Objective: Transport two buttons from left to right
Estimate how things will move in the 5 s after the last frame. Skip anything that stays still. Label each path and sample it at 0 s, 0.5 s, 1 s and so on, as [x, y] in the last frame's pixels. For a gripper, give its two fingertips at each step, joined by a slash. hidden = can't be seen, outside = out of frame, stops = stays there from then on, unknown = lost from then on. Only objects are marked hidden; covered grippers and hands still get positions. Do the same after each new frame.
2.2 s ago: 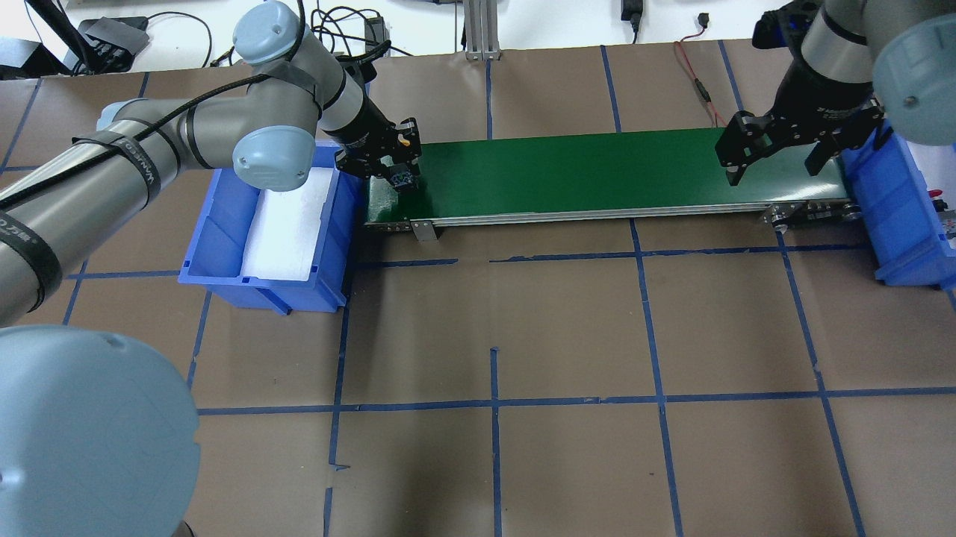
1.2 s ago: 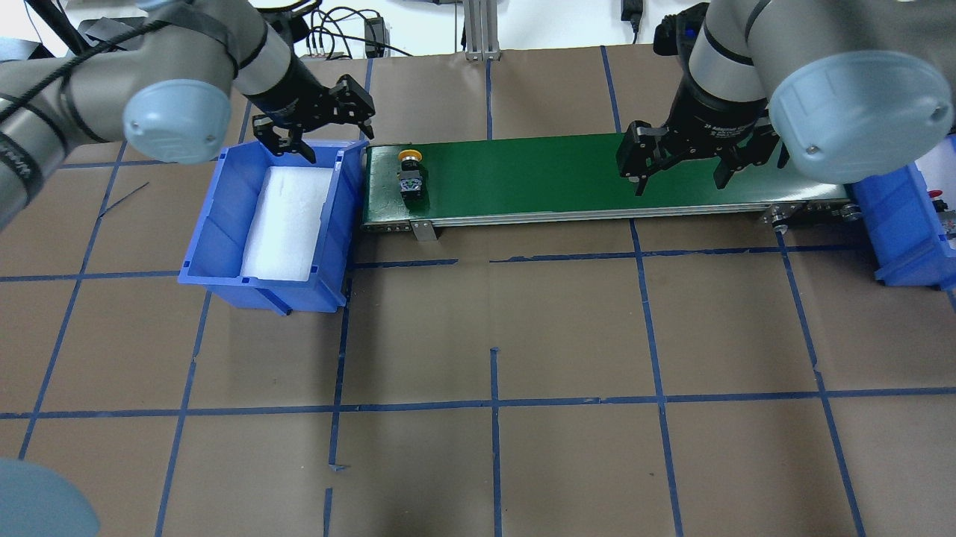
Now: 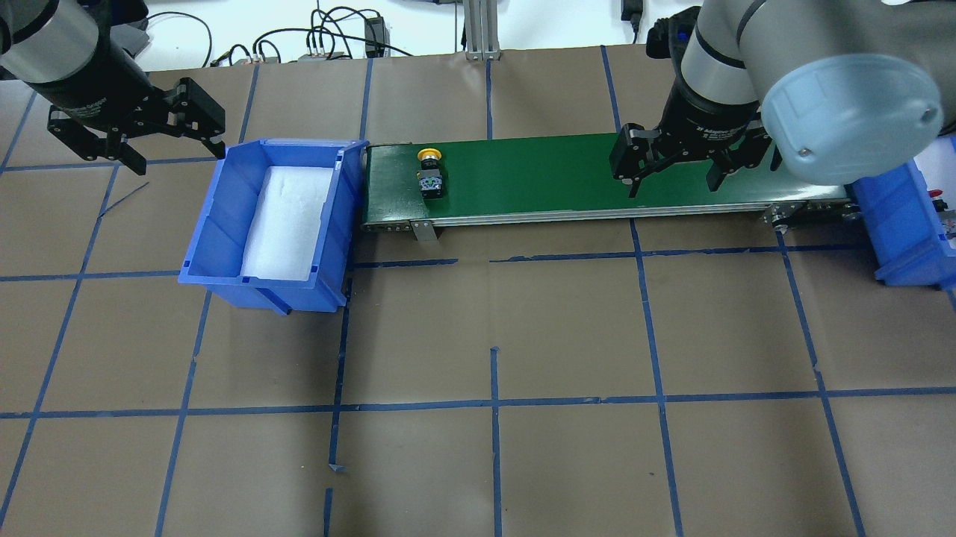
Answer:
yellow-capped push button: [430, 173] [441, 172] [449, 171] [456, 171] [463, 170] [471, 170] [482, 170] [493, 170] [502, 169] [510, 169] [518, 169]
robot's left gripper: [144, 171]/[216, 155] [108, 172]/[183, 153] [35, 170]/[117, 150] [117, 172]/[196, 151] [240, 182]/[315, 164] [275, 192]/[346, 176] [280, 171]/[350, 155] [283, 162]/[353, 147] [283, 165]/[354, 151] [269, 166]/[343, 153] [258, 167]/[334, 157]
robot's right gripper: [633, 192]/[708, 186] [634, 192]/[708, 186] [633, 193]/[708, 186] [635, 193]/[709, 187] [635, 194]/[709, 188] [635, 194]/[709, 188] [635, 194]/[709, 187] [659, 189]/[731, 182] stops

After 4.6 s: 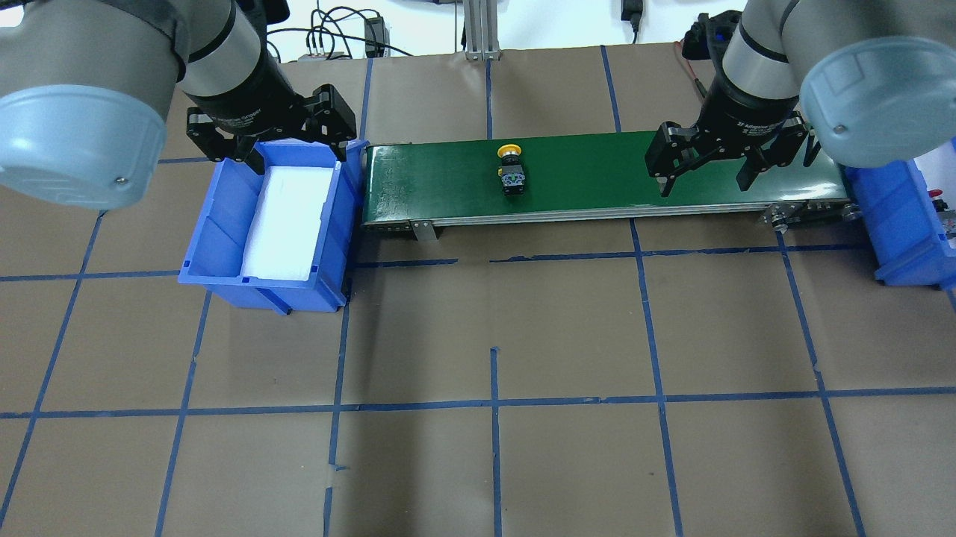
yellow-capped push button: [511, 169] [519, 169] [528, 169] [535, 168] [541, 167] [549, 167] [559, 167] [567, 166] [576, 166] [585, 166] [593, 164]
robot's left gripper: [268, 167]/[341, 155] [257, 168]/[333, 158] [252, 170]/[329, 160] [248, 171]/[325, 161] [250, 174]/[326, 165] [248, 176]/[325, 167] [244, 178]/[322, 171] [247, 179]/[323, 172] [234, 178]/[310, 174] [228, 178]/[304, 174] [226, 190]/[302, 184]
robot's right gripper: [666, 191]/[739, 185] [661, 191]/[733, 185] [655, 188]/[726, 182] [649, 175]/[717, 169] [650, 178]/[718, 173] [649, 181]/[717, 175] [649, 191]/[717, 185] [647, 208]/[714, 203] [647, 209]/[714, 204] [647, 209]/[714, 204] [646, 189]/[713, 183]

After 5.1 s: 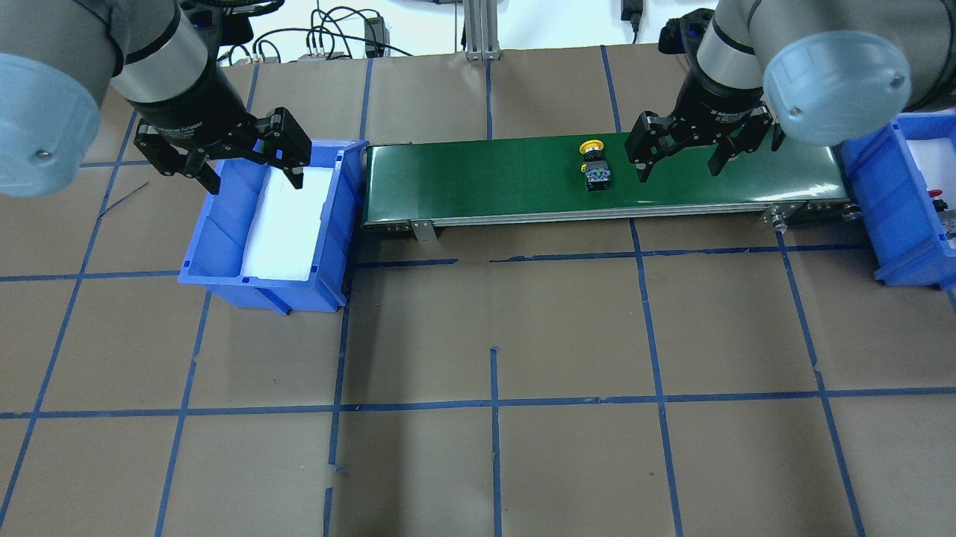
yellow-capped push button: [595, 164] [603, 164] [608, 164] [616, 164] [623, 164] [634, 163] [636, 160] [644, 151] hidden hidden hidden
robot's left gripper: [224, 189]/[299, 183] [212, 177]/[288, 169] [227, 183]/[301, 171] [195, 187]/[269, 175] [190, 187]/[264, 176] [185, 185]/[261, 174] stops
robot's right gripper: [644, 177]/[710, 171] [629, 144]/[689, 139] [622, 147]/[679, 146] [616, 156]/[670, 157] [613, 160]/[667, 163] [615, 166]/[664, 169] [627, 170]/[651, 172] [638, 155]/[662, 156] [758, 129]/[785, 126] outside outside

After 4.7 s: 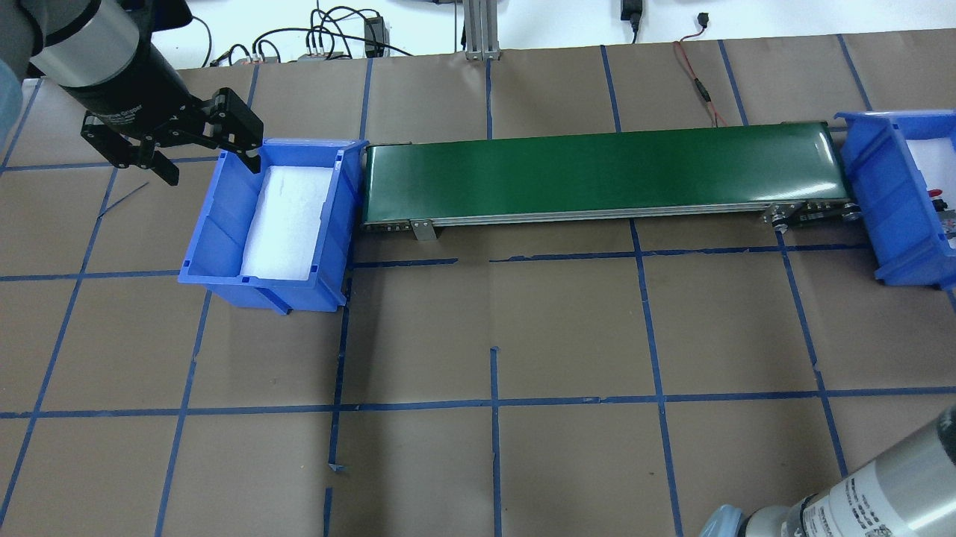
yellow-capped push button: hidden hidden [954, 149] [953, 148] [949, 145] [946, 143] [940, 144] [931, 148] [926, 154] stops
robot's right gripper: outside outside outside outside outside [951, 150]/outside [938, 155]/outside [929, 155]/[953, 152] [917, 147]/outside [943, 123]/outside outside

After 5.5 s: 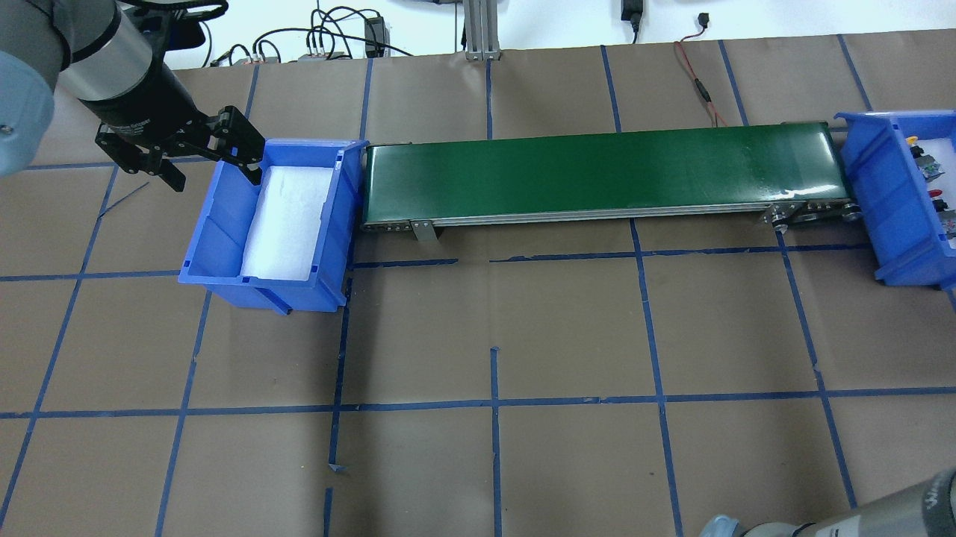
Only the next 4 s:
robot's left gripper: [178, 187]/[249, 182] [173, 187]/[242, 185] [159, 174]/[229, 170] [157, 155]/[229, 148] [153, 153]/[225, 144] [156, 156]/[227, 148] [155, 151]/[227, 143] stops
robot's right gripper: outside [896, 80]/outside [736, 98]/[814, 88] [646, 116]/[725, 111] [640, 120]/[719, 115] [639, 120]/[719, 116] [638, 125]/[717, 121] [638, 131]/[716, 127] [636, 132]/[714, 128]

